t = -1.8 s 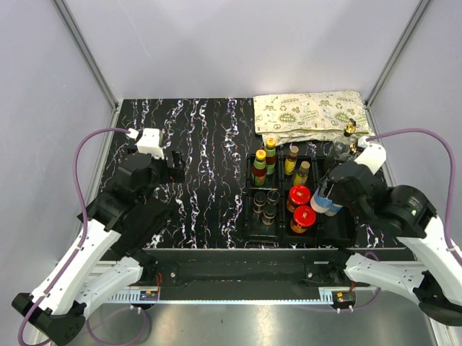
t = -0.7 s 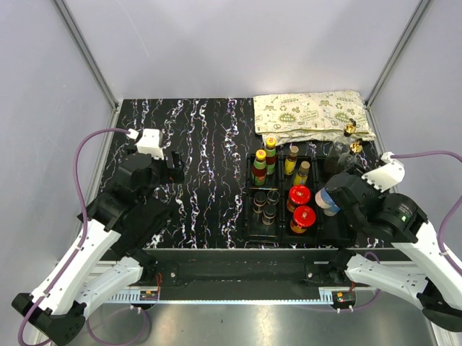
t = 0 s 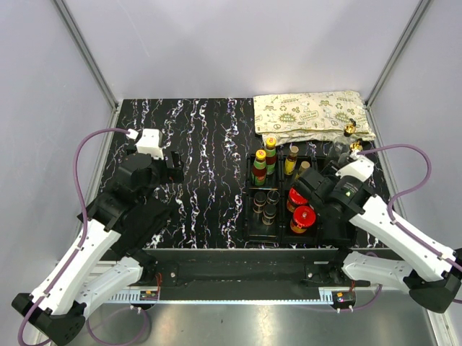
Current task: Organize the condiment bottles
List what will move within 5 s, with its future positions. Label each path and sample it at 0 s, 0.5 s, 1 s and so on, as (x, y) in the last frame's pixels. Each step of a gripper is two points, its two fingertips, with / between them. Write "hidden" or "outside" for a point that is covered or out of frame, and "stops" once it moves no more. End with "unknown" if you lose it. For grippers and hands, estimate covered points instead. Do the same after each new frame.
blue-label shaker jar with silver lid: (323, 200) (325, 200) (325, 200) (328, 201) (330, 201) (329, 194) (326, 187) (293, 181) (273, 187) (267, 190) (269, 191)
left gripper: (180, 179)/(179, 158) (180, 179)/(179, 158) (179, 179)/(178, 157) (179, 179)/(178, 157) (179, 179)/(178, 157) (180, 179)/(178, 157) (184, 181)/(183, 160) (227, 201)/(221, 173) (263, 203)/(254, 173) (277, 194)/(266, 174) (281, 188)/(270, 175)
right gripper: (328, 203)/(318, 192) (331, 203)/(320, 192) (331, 203)/(320, 192) (334, 202)/(322, 193) (337, 202)/(325, 193) (335, 194)/(323, 187) (331, 187)/(319, 181) (299, 178)/(289, 169) (276, 179)/(269, 170) (270, 181)/(263, 172) (272, 182)/(265, 173)

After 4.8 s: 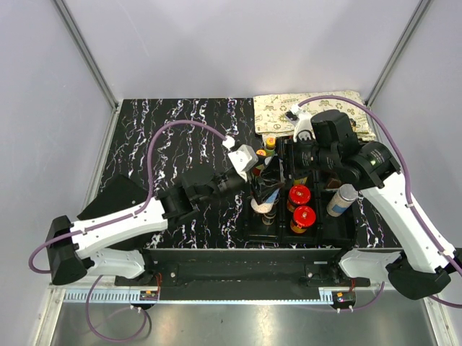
blue-label shaker jar with silver lid: (266, 190) (271, 192) (272, 192) (268, 187) (281, 192) (308, 203) (334, 214) (346, 217) (352, 212) (349, 213) (348, 214)
left gripper: (279, 188)/(267, 175) (284, 188)/(272, 175) (285, 187)/(274, 174) (281, 182)/(271, 170) (293, 188)/(284, 176) (319, 203)/(310, 191) (344, 217)/(336, 205) (355, 219)/(344, 208) (360, 215)/(349, 204) (357, 216)/(347, 205) (357, 217)/(346, 206)
right gripper: (269, 181)/(263, 173) (275, 183)/(268, 174) (278, 182)/(271, 172) (285, 177)/(277, 163) (304, 168)/(294, 153) (332, 154)/(318, 143) (360, 141)/(342, 133) (372, 159)/(355, 151) (378, 170)/(360, 162) (375, 173)/(356, 165) (372, 176)/(353, 167)

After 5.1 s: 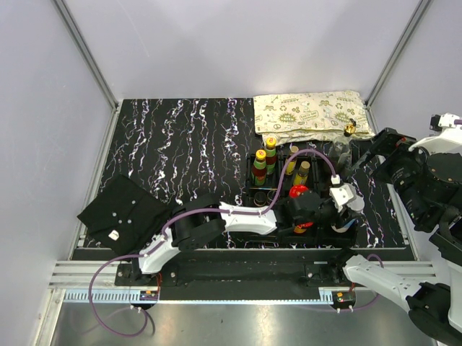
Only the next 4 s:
blue-label shaker jar with silver lid: (348, 214) (345, 212) (342, 211) (337, 210) stops
left gripper: (357, 217)/(346, 206) (354, 216)/(343, 205) (351, 215)/(340, 204) (345, 216)/(333, 204) (343, 216)/(331, 204) (345, 216)/(332, 203) (347, 214)/(332, 200) (327, 213)/(323, 194) (266, 210)/(268, 192)
right gripper: (371, 177)/(352, 168) (370, 177)/(351, 168) (368, 177)/(350, 168) (367, 176)/(349, 167) (363, 172)/(344, 164) (359, 170)/(340, 163) (362, 172)/(343, 164) (362, 175)/(344, 168) (341, 185)/(325, 178)

